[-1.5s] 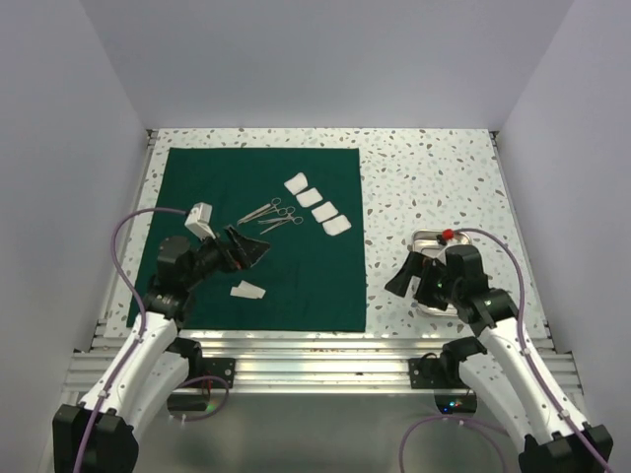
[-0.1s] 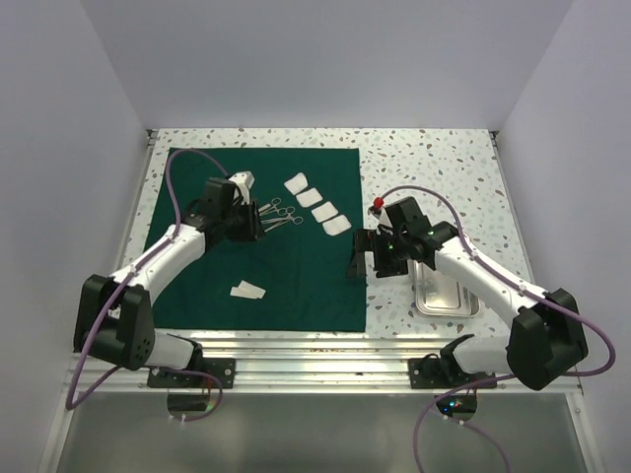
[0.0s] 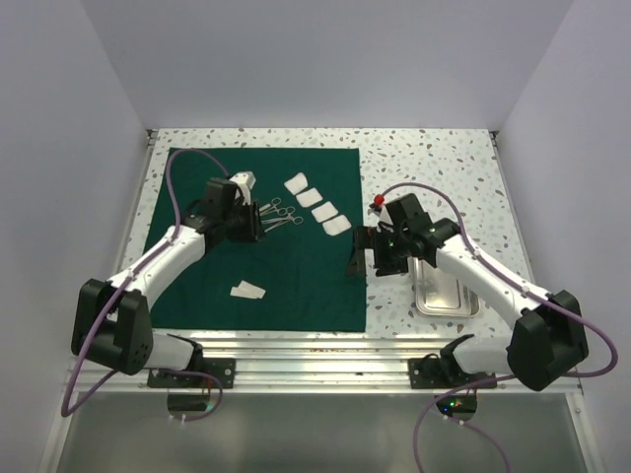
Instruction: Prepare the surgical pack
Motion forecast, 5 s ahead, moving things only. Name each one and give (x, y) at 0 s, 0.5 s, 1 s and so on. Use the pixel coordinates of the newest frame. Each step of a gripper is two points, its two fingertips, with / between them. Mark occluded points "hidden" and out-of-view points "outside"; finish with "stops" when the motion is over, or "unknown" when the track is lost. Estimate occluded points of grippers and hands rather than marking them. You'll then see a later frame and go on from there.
thin steel tweezers: (275, 220) (275, 220) (275, 220) (275, 220) (274, 217) (279, 217) (297, 223) (313, 230) (330, 240) (366, 252) (415, 269)
robot's left gripper: (254, 234)/(264, 234) (260, 225)/(267, 227) (271, 217)/(278, 221) (271, 215)/(278, 220) (272, 217)/(276, 220) (274, 217)/(274, 217) (299, 221)/(299, 221) (318, 231)/(318, 231) (327, 233)/(327, 233) (315, 222)/(325, 223) (284, 228)/(295, 229)
robot's right gripper: (347, 273)/(375, 273) (351, 270)/(383, 271) (352, 267)/(383, 268) (354, 267)/(385, 267) (355, 266)/(385, 267) (355, 266)/(385, 267) (335, 239)/(360, 245) (326, 217)/(341, 225) (328, 220)/(335, 224) (365, 232)/(365, 232) (438, 266)/(438, 266)

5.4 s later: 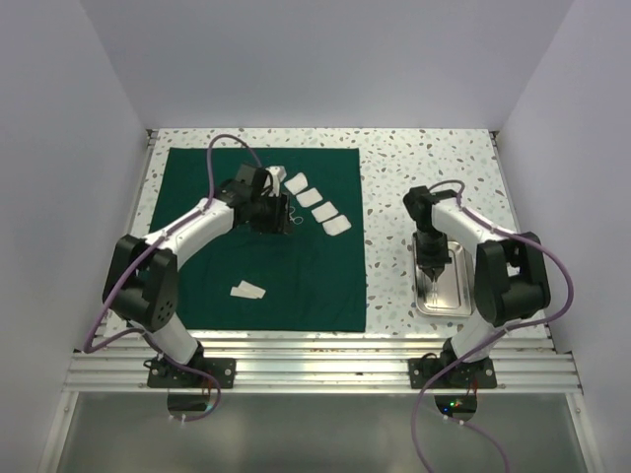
thin steel tweezers: (434, 283) (424, 284) (414, 285) stops
broad steel tweezers: hidden hidden (254, 214) (254, 214) (254, 214) (251, 212) (255, 202) (309, 234) (318, 233) (367, 243) (416, 271)
robot's left gripper: (274, 231)/(291, 232) (274, 224)/(292, 226) (265, 218)/(279, 223) (245, 200)/(255, 203) (244, 219)/(251, 221) (246, 220)/(246, 220) (251, 212)/(251, 212) (307, 242)/(308, 242) (315, 236)/(316, 236) (305, 229)/(318, 229) (263, 203)/(277, 204)
robot's right gripper: (434, 279)/(435, 279) (426, 278)/(427, 278) (409, 276)/(428, 277) (400, 269)/(420, 270) (396, 262)/(416, 264) (395, 262)/(415, 264) (390, 255)/(410, 257) (319, 218)/(338, 225) (315, 212)/(328, 219) (341, 226)/(341, 226) (431, 268)/(431, 268)

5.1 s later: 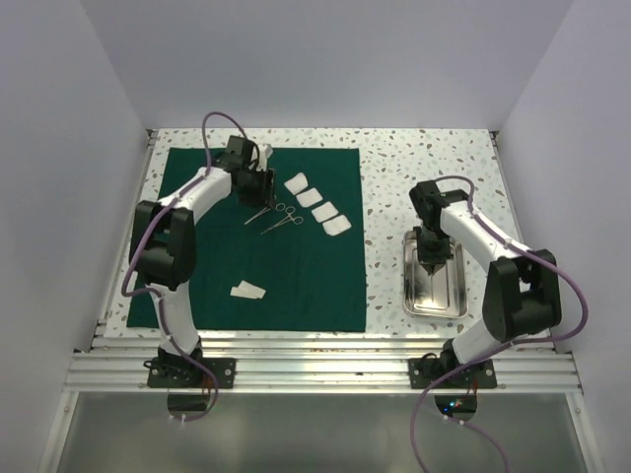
broad steel tweezers: (431, 281) (421, 289) (416, 289) stops
robot's left gripper: (259, 206)/(274, 206) (255, 209)/(268, 211) (255, 210)/(264, 212) (257, 213)/(261, 214) (260, 214)/(260, 214) (263, 215)/(273, 217) (275, 224)/(282, 227) (269, 227)/(278, 230) (270, 228)/(271, 228) (275, 233)/(275, 233) (278, 231)/(289, 233)
robot's right gripper: (431, 273)/(431, 273) (419, 284)/(425, 283) (413, 277)/(425, 277) (410, 271)/(423, 271) (406, 261)/(420, 262) (396, 250)/(408, 252) (395, 249)/(408, 251) (393, 250)/(406, 252) (393, 252)/(406, 254) (382, 247)/(395, 249) (360, 237)/(371, 240)

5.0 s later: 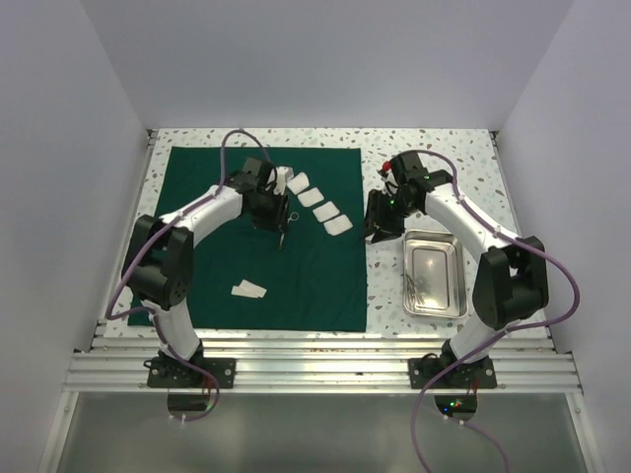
ring-handled steel forceps: (286, 228) (286, 228) (286, 228) (289, 227) (295, 224) (299, 226) (302, 229) (327, 237) (404, 258) (429, 275) (431, 283)
robot's left gripper: (278, 230)/(288, 232) (281, 238)/(294, 241) (280, 237)/(291, 240) (282, 237)/(283, 237) (288, 236)/(288, 236) (295, 235)/(295, 235) (301, 237)/(301, 237) (296, 239)/(307, 240) (263, 218)/(279, 217) (253, 209)/(271, 208) (254, 206)/(270, 205)
robot's right gripper: (360, 238)/(372, 241) (360, 239)/(372, 242) (360, 239)/(372, 242) (361, 239)/(372, 242) (345, 234)/(356, 238) (313, 226)/(325, 234) (296, 221)/(307, 229) (311, 233)/(312, 233) (416, 237)/(416, 237) (432, 270)/(433, 270) (420, 275)/(436, 275)

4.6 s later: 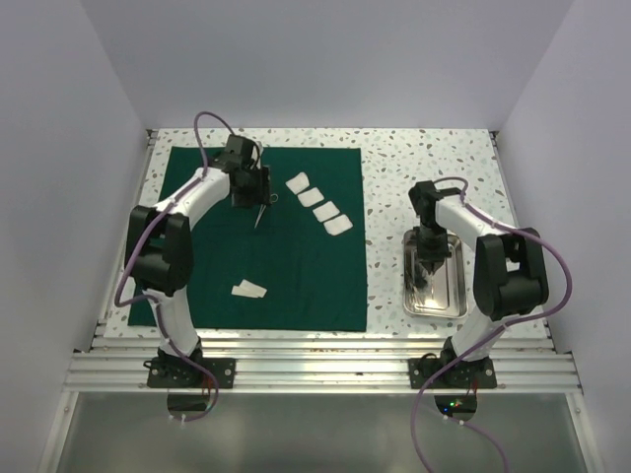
ring-handled steel scissors: (264, 208) (264, 208) (264, 208) (265, 207) (266, 208) (268, 210) (268, 210) (272, 210) (280, 214) (280, 228) (280, 232)
robot's left gripper: (253, 206)/(271, 204) (254, 207)/(268, 206) (257, 212)/(267, 212) (262, 211)/(262, 211) (266, 214)/(266, 214) (261, 223)/(270, 223) (262, 225)/(270, 226) (265, 223)/(265, 223) (275, 223)/(275, 223) (274, 238)/(274, 238) (275, 241)/(275, 241)
robot's right gripper: (431, 272)/(432, 272) (418, 273)/(436, 273) (410, 249)/(430, 251) (401, 243)/(420, 245) (350, 230)/(366, 234) (334, 228)/(350, 233) (335, 229)/(351, 234) (331, 232)/(346, 236) (309, 224)/(323, 232) (281, 224)/(294, 234) (270, 233)/(283, 241)

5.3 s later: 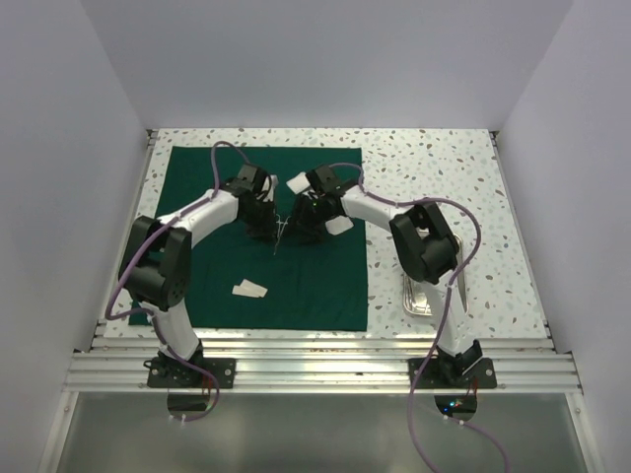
ring-handled steel scissors: (280, 232) hidden (286, 229) (288, 230) (290, 231) (289, 233) (339, 221) (412, 248) (426, 270) (423, 282) (420, 283)
robot's left gripper: (270, 241)/(277, 240) (275, 245)/(286, 247) (278, 244)/(280, 244) (285, 242)/(285, 242) (291, 243)/(291, 243) (291, 245)/(291, 245) (279, 225)/(290, 225) (269, 235)/(280, 234) (270, 236)/(280, 236) stops
robot's right gripper: (285, 235)/(299, 242) (343, 191)/(358, 199) (341, 204)/(356, 210) (302, 225)/(315, 232) (292, 232)/(303, 238) (286, 237)/(288, 239) (312, 230)/(312, 230) (422, 244)/(422, 244) (426, 266)/(426, 266) (422, 276)/(423, 276) (426, 272)/(442, 277)

